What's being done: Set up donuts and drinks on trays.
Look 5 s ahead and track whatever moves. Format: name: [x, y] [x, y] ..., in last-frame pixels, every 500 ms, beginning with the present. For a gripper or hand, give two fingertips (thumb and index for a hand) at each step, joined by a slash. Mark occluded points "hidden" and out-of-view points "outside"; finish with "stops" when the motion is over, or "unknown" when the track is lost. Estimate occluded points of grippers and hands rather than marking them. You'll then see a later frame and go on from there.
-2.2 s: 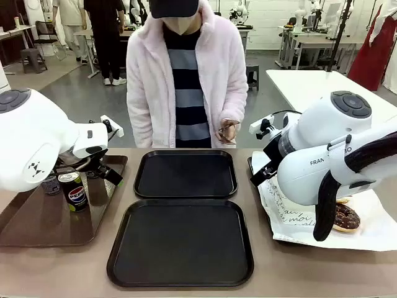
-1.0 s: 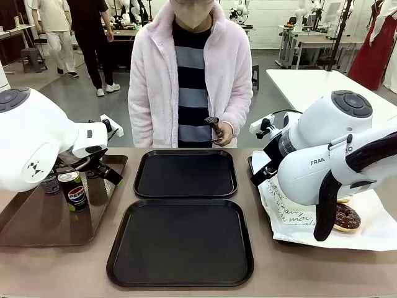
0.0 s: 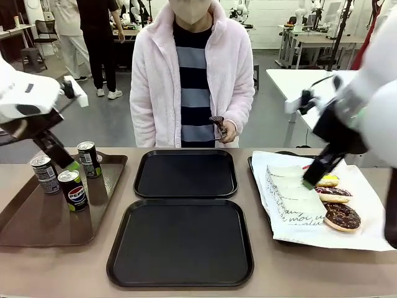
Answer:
red glazed donut: [316, 171] [316, 171] [316, 171] [316, 171] [316, 171] [316, 171] [316, 171] [314, 169] [322, 143] [306, 131] [280, 121]
paper donut box with script: [286, 176] [286, 176] [286, 176] [286, 176] [286, 176] [286, 176] [286, 176] [285, 176] [285, 176] [282, 175] [251, 165]
metal tongs: [219, 128] [222, 127] [222, 127] [223, 128] [226, 129] [278, 124] [336, 134] [341, 140] [332, 132] [305, 128] [281, 124]
hand on the left: outside outside outside outside outside outside outside outside [172, 121]/[172, 129] [231, 146]/[231, 155] [238, 151]/[239, 163]
hand on the right: [223, 132]/[221, 140] [225, 132]/[223, 140] [225, 132]/[223, 141] [227, 132]/[224, 141] [229, 132]/[226, 141] [280, 122]/[287, 133] [339, 123]/[353, 131] [339, 138]/[348, 147] [333, 127]/[344, 133] [302, 125]/[311, 133] [279, 124]/[283, 133]
robot's left gripper: [77, 169]/[60, 148] [76, 165]/[59, 150] [29, 131]/[27, 147] outside outside outside outside outside outside outside [34, 143]/[2, 147]
robot's right gripper: [327, 166]/[303, 186] [334, 166]/[309, 180] outside/[387, 132] outside outside outside stops

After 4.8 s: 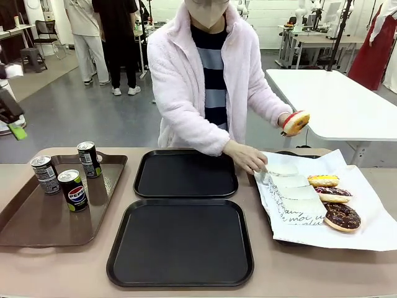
red glazed donut: [296, 123] [250, 121] [191, 135] [199, 168] [216, 223] [221, 249] stops
paper donut box with script: [280, 174] [216, 154] [190, 150] [200, 178] [217, 235] [221, 256] stops
black Pepsi can: [74, 191] [74, 191] [73, 191] [72, 192] [72, 192] [72, 192] [72, 192] [72, 192] [71, 193] [66, 178] [66, 173]
metal tongs: [290, 126] [262, 124] [219, 129] [231, 121] [253, 119] [250, 121] [231, 125] [215, 125] [223, 127] [310, 137] [345, 153]
hand on the left: [267, 161]/[266, 171] [202, 140]/[206, 154] [175, 137]/[179, 149] [183, 163]/[187, 176] [198, 216]/[200, 233] [189, 201]/[190, 215] [161, 140]/[163, 148] [145, 130]/[148, 138] [151, 131]/[153, 138] [164, 131]/[166, 138] [175, 134]/[178, 140]
hand on the right: [283, 124]/[292, 132] [265, 124]/[265, 134] [232, 125]/[229, 135] [238, 122]/[237, 133] [249, 120]/[248, 132] [245, 122]/[244, 133] [231, 128]/[228, 138] [216, 129]/[213, 140] [226, 129]/[225, 140] [308, 127]/[321, 137] [347, 142]/[360, 151]
robot's left gripper: [20, 138]/outside [65, 148]/[32, 150] [94, 172]/[62, 175] [93, 172]/[61, 174] [92, 172]/[60, 175] [86, 174]/[54, 175] [87, 185]/[55, 186] [79, 188]/[71, 188] [75, 190]/[69, 190] [77, 173]/[56, 173] [74, 169]/[53, 169]

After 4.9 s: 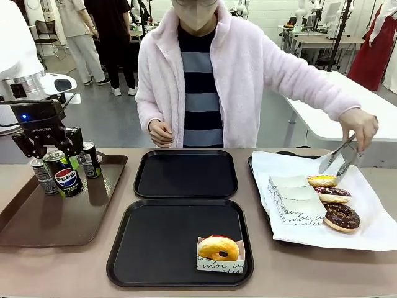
yellow glazed donut: [323, 182] [321, 178] [314, 131] [287, 119] [252, 128] [212, 150] [217, 188] [221, 210] stops
paper donut box with script: [291, 188] [291, 188] [290, 188] [262, 168] [237, 159] [212, 158] [217, 195] [219, 217] stops
black Pepsi can: [63, 174] [77, 168] [117, 184] [140, 203] [151, 213] [153, 216] [145, 218] [119, 214] [104, 207] [143, 214] [152, 220]
metal tongs: [344, 153] [349, 153] [309, 129] [292, 123] [265, 126] [231, 135] [247, 126] [254, 120] [243, 121] [225, 122] [218, 124]
hand on the left: [171, 132]/[173, 138] [193, 142]/[195, 148] [273, 174]/[270, 186] [249, 158]/[247, 168] [224, 149]/[222, 159] [198, 147]/[197, 156] [202, 182]/[202, 191] [202, 191]/[202, 200] [200, 173]/[197, 183] [153, 117]/[154, 123] outside
hand on the right: [346, 141]/[360, 151] [351, 144]/[362, 151] [303, 125]/[310, 134] [293, 122]/[296, 131] [272, 123]/[275, 132] [243, 126]/[249, 135] [253, 120]/[260, 131] [258, 117]/[266, 130] [248, 120]/[255, 133] [231, 124]/[235, 136] [224, 125]/[227, 137]
robot's left gripper: [74, 168]/[53, 169] [89, 163]/[69, 161] [130, 181]/[108, 174] [157, 201]/[137, 194] [167, 214]/[148, 207] [165, 217]/[147, 208] [162, 222]/[145, 215] [119, 209]/[103, 199] [107, 205]/[90, 196] [155, 214]/[137, 207] [167, 219]/[144, 210]

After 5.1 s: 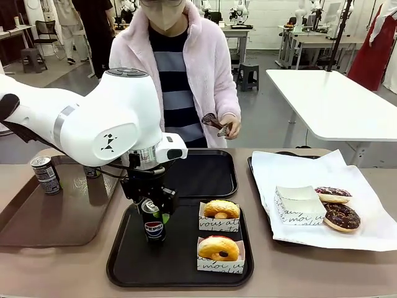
dark glazed donut with white flakes: [333, 196] [333, 196] [333, 196] [332, 196] [321, 179] [302, 150] [283, 136] [285, 132] [265, 125] [217, 125] [184, 131]
paper donut box with script: [297, 199] [297, 199] [297, 199] [297, 199] [297, 199] [297, 199] [297, 199] [284, 191] [235, 161] [203, 152] [183, 148]
metal tongs: [217, 125] [249, 132] [316, 152] [358, 168] [338, 161] [301, 145] [275, 136] [275, 134] [264, 131] [234, 128] [214, 127]
hand on the left: outside outside outside [177, 119]/[178, 125] [179, 124]/[180, 130] [183, 131]/[183, 138] [253, 166]/[249, 176] [267, 173]/[268, 188] [226, 149]/[225, 161] [191, 139]/[192, 151] [169, 133]/[171, 145]
hand on the right: [223, 125]/[226, 137] [251, 126]/[261, 138] [315, 142]/[331, 151] [357, 156]/[374, 165] [335, 154]/[348, 162] [294, 140]/[303, 145] [268, 133]/[274, 140] [267, 131]/[274, 138] [259, 130]/[265, 138] [236, 125]/[240, 134] [220, 124]/[222, 132]
robot's left gripper: [168, 220]/[142, 209] [170, 218]/[141, 207] [166, 207]/[136, 197] [118, 169]/[85, 166] [112, 170]/[78, 167] [111, 166]/[78, 164] [71, 145]/[39, 144] [71, 142]/[40, 142] [68, 143]/[37, 143] [48, 149]/[16, 152] [56, 156]/[25, 159]

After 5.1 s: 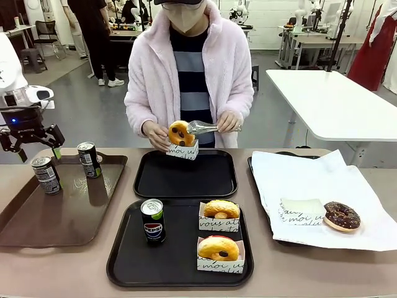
dark glazed donut with white flakes: [182, 134] [182, 141] [198, 160] [213, 175] stops
paper donut box with script: [182, 148] [184, 151] [200, 168] [214, 182] stops
paper donut box with script: [302, 212] [302, 212] [302, 212] [302, 212] [302, 212] [302, 212] [302, 212] [302, 212] [302, 212] [302, 211] [257, 180]
black Pepsi can: [47, 175] [47, 175] [47, 175] [46, 175] [45, 175] [45, 173] [41, 158] [33, 127] [32, 120] [38, 122] [63, 132]
metal tongs: [212, 128] [215, 125] [232, 125] [242, 128] [237, 129] [248, 136] [254, 137] [263, 136] [269, 134] [274, 132] [291, 141]
hand on the left: [168, 132]/[170, 145] [170, 136]/[172, 148] [186, 155]/[188, 165] [191, 156]/[193, 163] [168, 124]/[169, 130] [159, 121]/[160, 127] [161, 121]/[163, 127] [177, 122]/[179, 128] [247, 155]/[244, 163] [290, 199]/[285, 210] [246, 175]/[245, 186]
hand on the right: [219, 125]/[221, 132] [222, 126]/[223, 137] [235, 128]/[234, 140] [242, 130]/[240, 141] [236, 132]/[235, 142] [239, 131]/[242, 142] [243, 131]/[246, 142] [252, 131]/[255, 142] [257, 130]/[260, 141] [260, 128]/[264, 138] [275, 134]/[283, 144]
robot's left gripper: [57, 157]/[26, 161] [60, 164]/[29, 166] [60, 171]/[30, 171] [53, 175]/[43, 175] [49, 174]/[48, 174] [57, 172]/[39, 172] [49, 159]/[41, 159] [47, 122]/[26, 120] [46, 118]/[26, 116] [48, 119]/[27, 117] [81, 130]/[68, 126]

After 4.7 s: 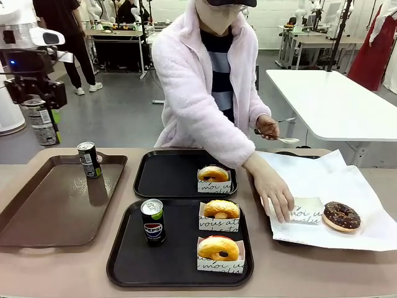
chocolate sprinkle donut: [341, 217] [341, 217] [341, 217] [331, 210] [279, 169] [226, 128] [197, 113] [204, 137] [210, 157] stops
paper donut box with script: [301, 210] [227, 160] [182, 126] [181, 119] [186, 117] [192, 115] [198, 123] [205, 145] [212, 163] stops
black Pepsi can: [42, 123] [76, 138] [97, 148] [102, 149] [122, 147] [142, 145] [152, 145] [145, 147] [135, 147] [117, 142] [135, 147]
metal tongs: [276, 130] [301, 149] [322, 168] [326, 179] [286, 148] [246, 117] [228, 96] [244, 90] [255, 87] [248, 94] [238, 99]
hand on the left: [293, 206]/[288, 219] [214, 154]/[217, 165] [167, 119]/[173, 129] [167, 112]/[172, 122] [171, 112]/[178, 121] [176, 111]/[183, 120] [183, 119]/[190, 128] [191, 139]/[197, 148] [193, 149]/[197, 157] [170, 123]/[169, 129] [153, 114]/[154, 120]
hand on the right: [261, 127]/[265, 137] [285, 138]/[294, 149] [307, 153]/[319, 163] [318, 167]/[325, 171] [285, 140]/[288, 145] [252, 114]/[252, 120] [236, 97]/[235, 105] [247, 96]/[246, 105] [256, 96]/[253, 106] [250, 104]/[243, 112] [234, 110]/[228, 117]
robot's left gripper: [57, 122]/[39, 120] [95, 138]/[83, 133] [109, 149]/[100, 144] [109, 150]/[100, 145] [116, 152]/[107, 147] [147, 145]/[138, 141] [172, 145]/[162, 141] [177, 156]/[167, 151] [137, 144]/[129, 138] [125, 145]/[116, 139] [150, 149]/[140, 144]

